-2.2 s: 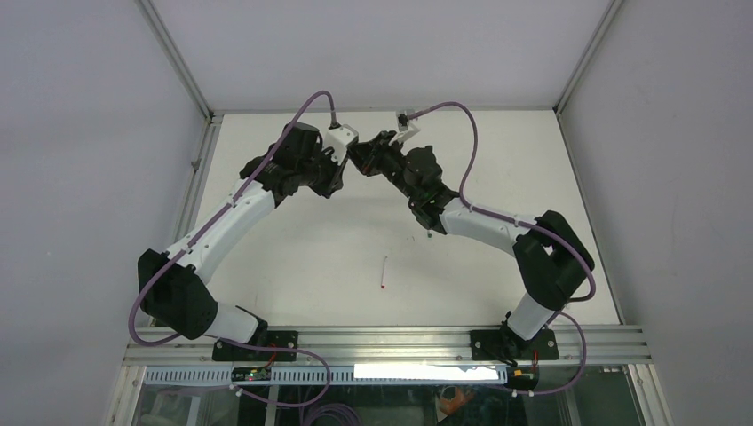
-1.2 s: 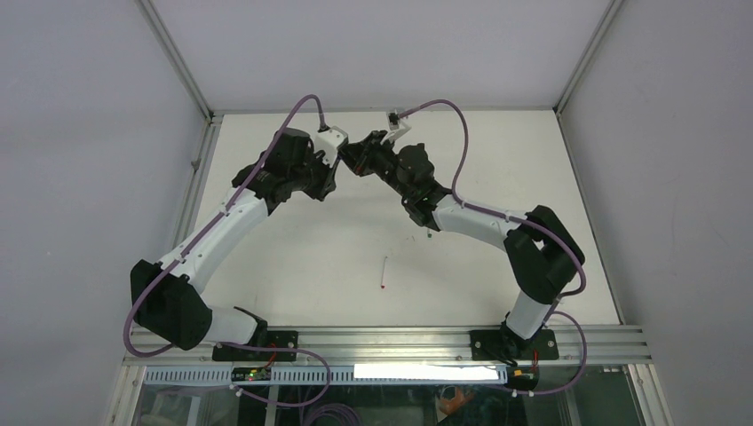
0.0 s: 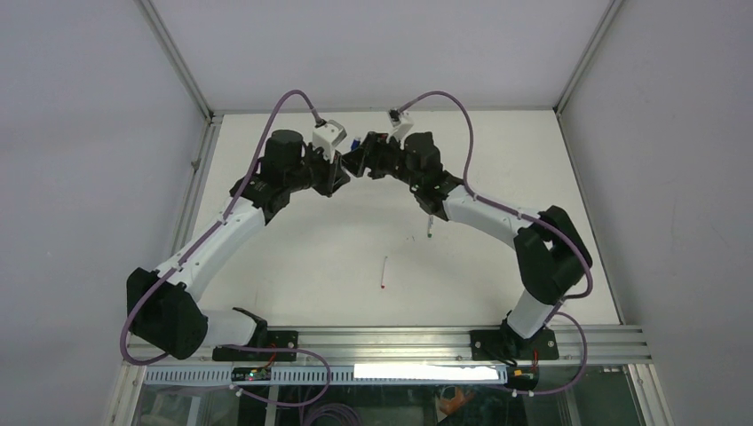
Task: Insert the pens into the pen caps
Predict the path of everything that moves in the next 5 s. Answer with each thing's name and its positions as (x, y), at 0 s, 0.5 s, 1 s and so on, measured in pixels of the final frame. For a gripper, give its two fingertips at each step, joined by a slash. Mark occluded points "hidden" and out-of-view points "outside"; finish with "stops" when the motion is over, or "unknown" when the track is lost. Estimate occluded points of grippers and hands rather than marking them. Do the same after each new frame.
white pen with blue cap: (349, 158) (347, 178) (334, 195) (327, 210) (328, 217) stops
robot's left gripper: (346, 176)/(348, 177) (348, 200)/(350, 200) (328, 211)/(329, 211) (326, 230)/(328, 230) (323, 230)/(334, 229) (317, 210)/(331, 210) (303, 179)/(321, 182) (297, 175)/(316, 179) (293, 179)/(314, 183) stops
robot's right gripper: (341, 157)/(357, 156) (414, 166)/(434, 167) (430, 175)/(453, 178) (426, 186)/(450, 188) (408, 182)/(433, 184) (398, 214)/(421, 217) (385, 236)/(403, 242) (376, 269)/(389, 273) (378, 268)/(388, 271) (385, 263)/(390, 264) (386, 264)/(387, 264)

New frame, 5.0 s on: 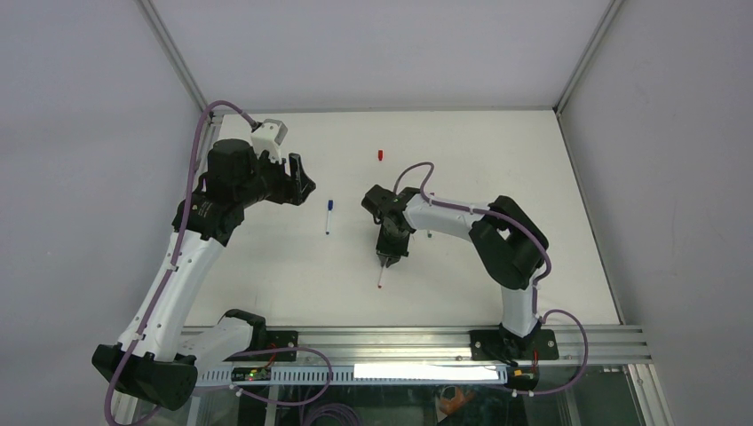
white pen with red tip: (382, 272) (376, 247) (370, 222) (359, 194) (342, 173) (327, 177) (321, 180) stops
robot's left gripper: (292, 179)/(314, 184) (292, 179)/(315, 184) (299, 182)/(323, 188) (315, 187)/(336, 193) (318, 190)/(337, 195) (318, 191)/(337, 195) (323, 192)/(328, 193) (323, 191)/(324, 192) (323, 192)/(325, 193) (323, 196)/(324, 197) (323, 199)/(325, 199)
robot's right gripper: (386, 264)/(387, 264) (382, 261)/(383, 261) (374, 219)/(375, 220) (365, 187)/(366, 187) (348, 157)/(348, 157) (329, 168)/(330, 168) (323, 168)/(324, 168) (323, 170)/(323, 170) (328, 160)/(342, 165) (366, 145)/(387, 143) (378, 143)/(394, 140)

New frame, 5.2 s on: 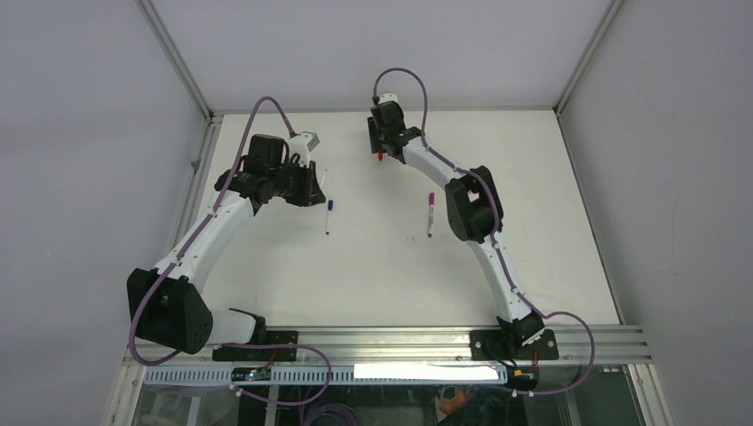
white pen with red tip: (321, 186) (322, 187) (322, 187) (322, 187) (323, 185) (341, 193) (355, 192) (370, 191) (375, 192) (376, 188) (375, 185)
red pen cap: (380, 155) hidden hidden hidden hidden hidden (407, 149) (399, 146) (390, 146) (379, 156) (377, 161)
robot's left gripper: (323, 199)/(325, 199) (323, 200)/(325, 200) (323, 200)/(325, 201) (323, 200)/(324, 201) (324, 198)/(325, 199) (344, 201)/(345, 202) (364, 205)/(365, 206) (380, 203)/(380, 204) (384, 204)/(385, 205) (385, 199)/(386, 200) (384, 197)/(385, 198)
robot's right gripper: (379, 144)/(392, 141) (378, 153)/(388, 151) (379, 151)/(383, 150) (382, 152)/(382, 152) (392, 154)/(393, 154) (402, 145)/(402, 145) (410, 139)/(410, 139) (401, 134)/(402, 134) (391, 134)/(392, 134) (375, 146)/(375, 146) (380, 150)/(380, 150)

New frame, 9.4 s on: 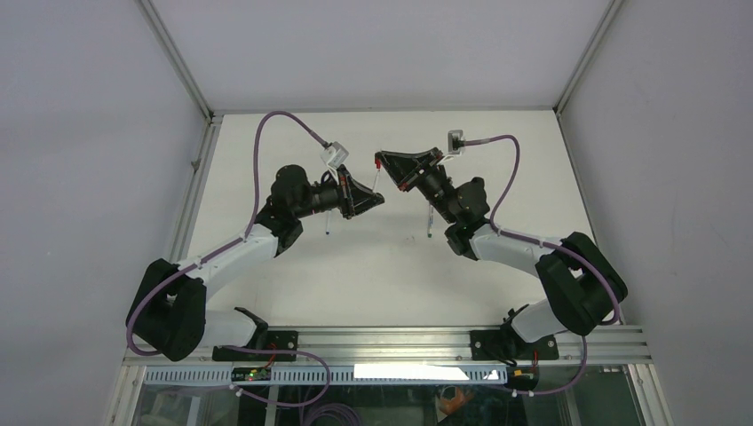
red pen cap: (378, 162) (378, 164) (379, 166) (379, 168) (379, 171) (379, 174) (382, 172) (384, 174) stops
robot's right gripper: (379, 151)/(379, 151) (380, 151)/(380, 151) (380, 154)/(380, 154) (380, 158)/(380, 158) (380, 161)/(380, 161) (379, 162)/(379, 162) (382, 159)/(383, 158) (384, 169)/(384, 169) (386, 168)/(386, 168) (383, 171)/(384, 171) (382, 173)/(382, 173)

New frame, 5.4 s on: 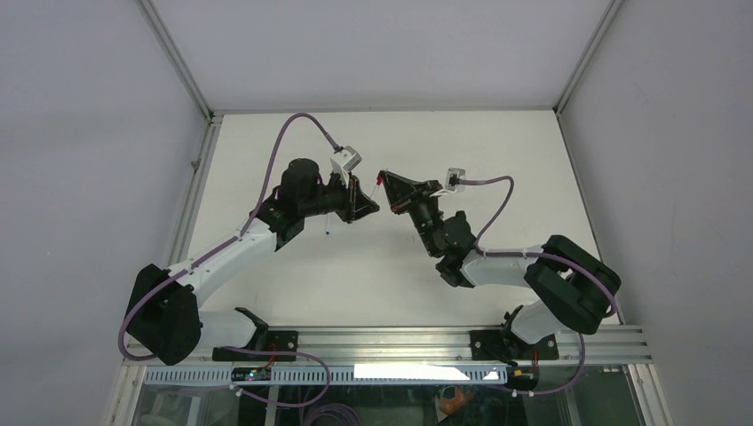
white pen with red tip: (372, 194) (371, 196) (369, 196) (367, 195) (365, 193) (364, 191) (350, 111) (348, 130) (352, 170) (364, 207) (375, 209)
red pen cap: (380, 180) (378, 182) (376, 182) (374, 181) (373, 177) (372, 173) (348, 96) (348, 116) (354, 155) (370, 192) (382, 195)
robot's left gripper: (377, 202)/(378, 203) (375, 205)/(376, 206) (373, 204)/(374, 205) (372, 204)/(373, 205) (369, 202)/(370, 203) (369, 199)/(370, 200) (361, 114)/(363, 116) (356, 137)/(358, 138) (354, 188)/(355, 189) (363, 227)/(365, 227) (379, 227)/(380, 227)
robot's right gripper: (381, 174)/(381, 174) (379, 177)/(379, 177) (378, 177)/(378, 177) (376, 178)/(376, 178) (372, 178)/(372, 178) (371, 178)/(371, 178) (342, 254)/(342, 254) (361, 217)/(386, 206) (405, 199)/(435, 194) (402, 203)/(428, 198) (380, 210)/(398, 198)

